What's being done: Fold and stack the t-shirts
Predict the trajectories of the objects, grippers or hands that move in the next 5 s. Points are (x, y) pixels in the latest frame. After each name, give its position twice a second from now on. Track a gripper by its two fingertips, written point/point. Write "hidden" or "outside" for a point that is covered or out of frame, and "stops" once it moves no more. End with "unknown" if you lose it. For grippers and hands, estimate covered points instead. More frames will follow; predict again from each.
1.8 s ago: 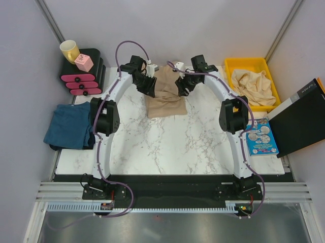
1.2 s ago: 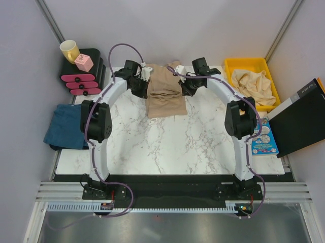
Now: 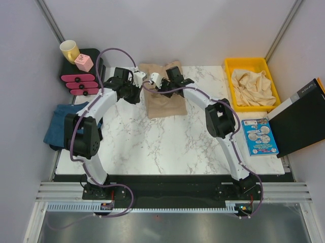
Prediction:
tan t-shirt: (165, 90) (165, 90) (165, 90) (165, 90) (165, 90) (165, 90) (164, 89) (164, 90) (165, 94) (166, 98) (167, 101)
robot's left gripper: (140, 101)/(140, 101) (136, 101)/(136, 101) (135, 114)/(140, 119) (145, 116)/(149, 121) (147, 113)/(152, 118) (148, 113)/(153, 119) (152, 116)/(152, 116) (152, 116)/(152, 116) (154, 109)/(154, 109) (151, 112)/(151, 112) (149, 115)/(149, 115)
robot's right gripper: (161, 93)/(161, 93) (163, 75)/(163, 75) (183, 94)/(188, 82) (186, 122)/(187, 110) (184, 117)/(185, 105) (181, 112)/(182, 101) (183, 107)/(183, 106) (184, 111)/(184, 111) (177, 118)/(177, 118) (181, 114)/(181, 114) (183, 122)/(183, 122)

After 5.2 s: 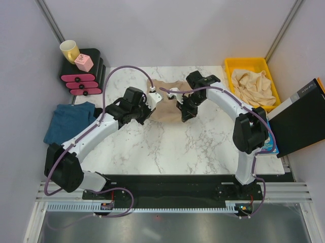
tan t-shirt: (167, 101) (168, 104) (169, 108) (170, 113) (171, 114) (171, 111) (171, 106) (171, 103) stops
robot's left gripper: (149, 116)/(149, 116) (149, 120)/(149, 120) (149, 127)/(149, 127) (152, 125)/(152, 125) (152, 112)/(152, 112) (150, 101)/(150, 101) (152, 93)/(152, 93) (150, 94)/(150, 94) (132, 86)/(141, 93) (143, 95)/(151, 102) (140, 108)/(150, 108)
robot's right gripper: (183, 120)/(183, 120) (183, 120)/(183, 120) (188, 127)/(188, 127) (188, 124)/(188, 124) (189, 113)/(189, 113) (188, 103)/(188, 103) (188, 96)/(188, 96) (185, 91)/(186, 90) (190, 94)/(196, 85) (199, 92)/(206, 83) (197, 106)/(203, 98)

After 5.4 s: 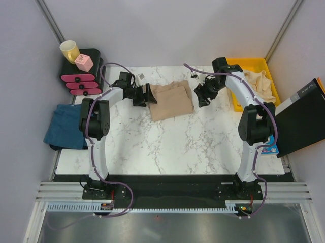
tan t-shirt: (171, 101) (171, 101) (171, 101) (171, 101) (171, 102) (168, 103) (153, 108) (126, 111) (102, 112) (84, 114) (78, 117)
robot's left gripper: (147, 105)/(157, 103) (148, 105)/(157, 101) (146, 108)/(156, 103) (151, 107)/(161, 102) (158, 109)/(158, 109) (155, 103)/(155, 103) (138, 106)/(138, 106) (112, 108)/(112, 108) (88, 109)/(88, 109) (65, 110)/(65, 110) (54, 116)/(54, 116)
robot's right gripper: (199, 106)/(204, 98) (201, 103)/(205, 95) (201, 101)/(206, 93) (202, 101)/(207, 93) (203, 100)/(208, 92) (203, 99)/(208, 91) (204, 98)/(208, 89) stops

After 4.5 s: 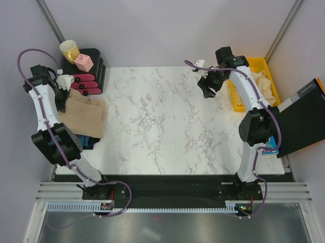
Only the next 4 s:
tan t-shirt: (83, 114) (78, 117) (79, 120) stops
robot's left gripper: (64, 111)/(64, 111) (54, 116)/(54, 116) (47, 122)/(59, 124) (37, 102)/(57, 106) (73, 118)/(73, 118) (91, 85)/(105, 94) (88, 75)/(105, 85) (85, 70)/(102, 81) (84, 69)/(102, 79)
robot's right gripper: (205, 97)/(209, 88) (205, 96)/(209, 87) (205, 97)/(210, 87) (205, 97)/(209, 88) (203, 98)/(207, 88) (202, 99)/(209, 86) (207, 85)/(221, 73) (210, 71)/(228, 62) (212, 71)/(230, 62)

